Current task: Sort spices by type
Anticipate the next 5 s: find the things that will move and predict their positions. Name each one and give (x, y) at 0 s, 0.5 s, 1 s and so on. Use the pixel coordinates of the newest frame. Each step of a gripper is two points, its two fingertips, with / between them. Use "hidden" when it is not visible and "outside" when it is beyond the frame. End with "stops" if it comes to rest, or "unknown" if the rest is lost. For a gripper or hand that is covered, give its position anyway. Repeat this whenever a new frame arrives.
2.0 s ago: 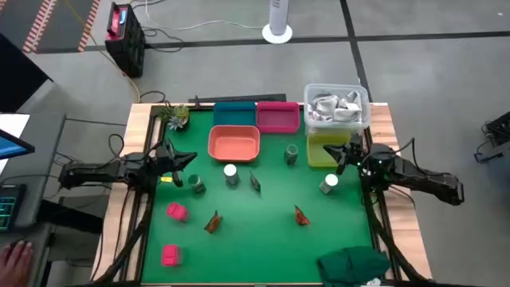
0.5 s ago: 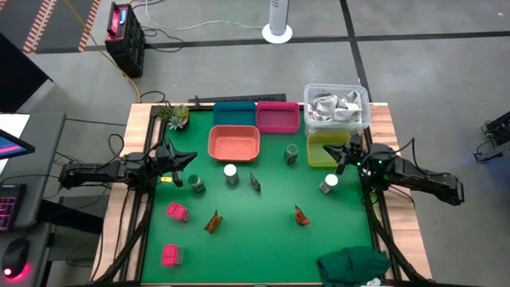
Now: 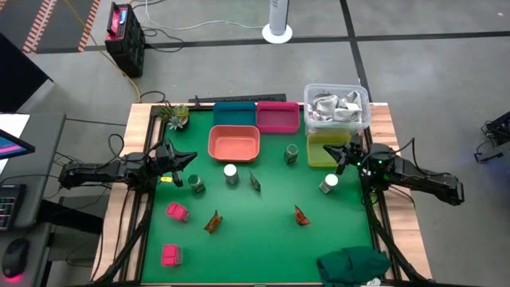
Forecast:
robot's left gripper: (198, 156)/(198, 156) (198, 156)/(198, 156) (198, 156)/(198, 156) (197, 155)/(197, 155) (194, 149)/(194, 149) (193, 147)/(193, 147) (196, 151)/(196, 151) (214, 152)/(216, 155) (203, 169)/(211, 179) (196, 167)/(205, 180) (193, 175)/(201, 189)
robot's right gripper: (323, 147)/(324, 146) (323, 147)/(324, 146) (323, 147)/(324, 146) (324, 144)/(324, 143) (326, 139)/(326, 139) (326, 139)/(326, 139) (328, 132)/(328, 132) (321, 136)/(321, 136) (314, 146)/(315, 140) (311, 156)/(313, 145) (306, 157)/(309, 146)

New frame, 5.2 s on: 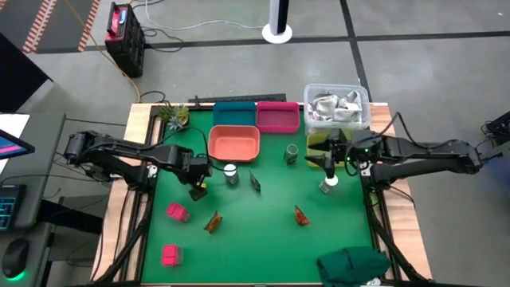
green-lidded spice jar: hidden hidden (218, 168) (222, 153) (225, 139) (225, 141) stops
robot's left gripper: (193, 177)/(200, 190) (194, 185)/(199, 193) (206, 176)/(211, 182) (219, 142)/(224, 148) (222, 136)/(226, 143) (222, 135)/(226, 145) (227, 127)/(231, 140) (262, 138)/(264, 153) (284, 144)/(288, 158) (294, 141)/(299, 155) (293, 147)/(297, 159)
robot's right gripper: (304, 157)/(307, 147) (303, 157)/(306, 146) (303, 157)/(306, 146) (302, 153)/(305, 143) (302, 153)/(305, 144) (302, 154)/(305, 145) (301, 155)/(305, 146) (313, 162)/(320, 154) (325, 166)/(332, 158) (322, 163)/(329, 156) (322, 161)/(329, 153)

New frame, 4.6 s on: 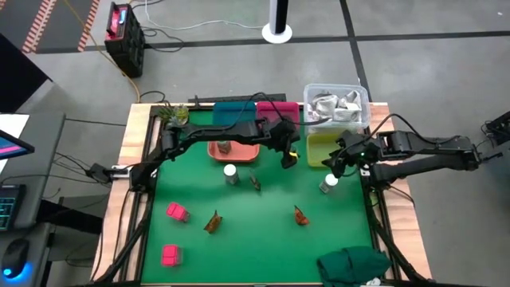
green-lidded spice jar: (291, 154) (291, 153) (280, 144) (256, 137) (239, 140) (240, 141) hidden (241, 141) stops
white-lidded spice jar: (231, 175) (231, 175) (231, 175) (231, 175) (231, 175) (231, 175) (231, 175) (231, 175) (231, 175) (231, 175) (234, 162)
robot's left gripper: (294, 142)/(299, 156) (293, 149)/(296, 158) (283, 136)/(286, 144) (252, 131)/(256, 139) (241, 133)/(246, 139) (239, 134)/(249, 144) (245, 144)/(249, 160) (239, 162)/(236, 179) (238, 167)/(235, 183) (235, 171)/(232, 181) (237, 156)/(236, 165)
robot's right gripper: (322, 163)/(329, 155) (321, 160)/(329, 153) (321, 159)/(329, 152) (320, 156)/(328, 149) (316, 154)/(323, 146) stops

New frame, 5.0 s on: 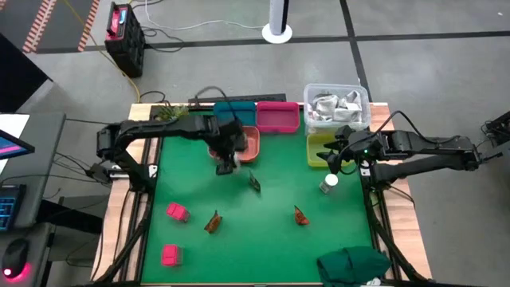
white-lidded spice jar: (234, 162) hidden hidden hidden (223, 116) stops
robot's left gripper: (237, 156)/(236, 165) (232, 104)/(236, 112) (228, 105)/(232, 112) (224, 108)/(230, 119) (235, 93)/(241, 105) (235, 101)/(240, 114) (232, 104)/(237, 117) (234, 98)/(239, 111) (230, 101)/(236, 114) stops
robot's right gripper: (317, 154)/(324, 146) (313, 154)/(321, 146) (304, 157)/(312, 149) (306, 157)/(314, 149) (323, 174)/(332, 166) (332, 185)/(340, 175) (331, 185)/(339, 174) (327, 186)/(334, 176) stops

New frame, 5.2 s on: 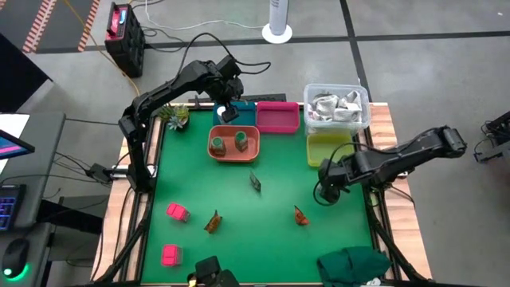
robot's left gripper: (230, 102)/(235, 115) (230, 102)/(235, 115) (243, 110)/(246, 123) (247, 123)/(249, 135) (235, 126)/(237, 138) (242, 121)/(246, 133) (259, 134)/(261, 148) (283, 140)/(285, 154) (292, 152)/(290, 166) (289, 153)/(287, 167) (288, 156)/(286, 165)
robot's right gripper: (325, 191)/(334, 177) (324, 187)/(329, 179) (310, 171)/(315, 162) (286, 160)/(288, 150) (283, 165)/(285, 154) (285, 156)/(289, 143) (311, 154)/(319, 142) (324, 152)/(334, 142) (326, 152)/(337, 142) (326, 149)/(337, 139) (321, 149)/(332, 139)

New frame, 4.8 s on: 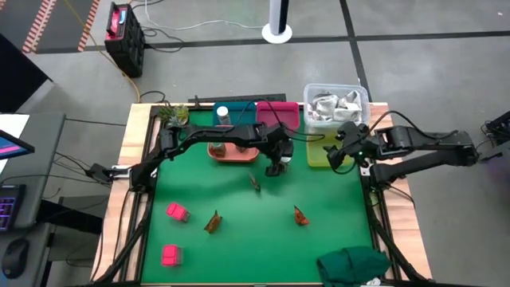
white-lidded spice jar: (284, 161) (277, 141) (257, 100) (252, 105) (247, 110) stops
robot's left gripper: (289, 156)/(286, 169) (281, 136)/(281, 144) (257, 97)/(262, 104) (250, 103)/(254, 110) (244, 105)/(249, 111) (245, 107)/(251, 115) (245, 97)/(251, 108) (252, 122)/(255, 135) (239, 126)/(247, 138) (236, 124)/(243, 136) (236, 127)/(241, 141)
robot's right gripper: (323, 148)/(335, 138) (317, 148)/(329, 138) (314, 139)/(326, 129) (315, 137)/(327, 128) (315, 137)/(327, 128) (315, 137)/(327, 128) (314, 140)/(325, 131) (302, 162)/(309, 150) (307, 204)/(309, 189) (297, 210)/(303, 196) (296, 214)/(305, 202)

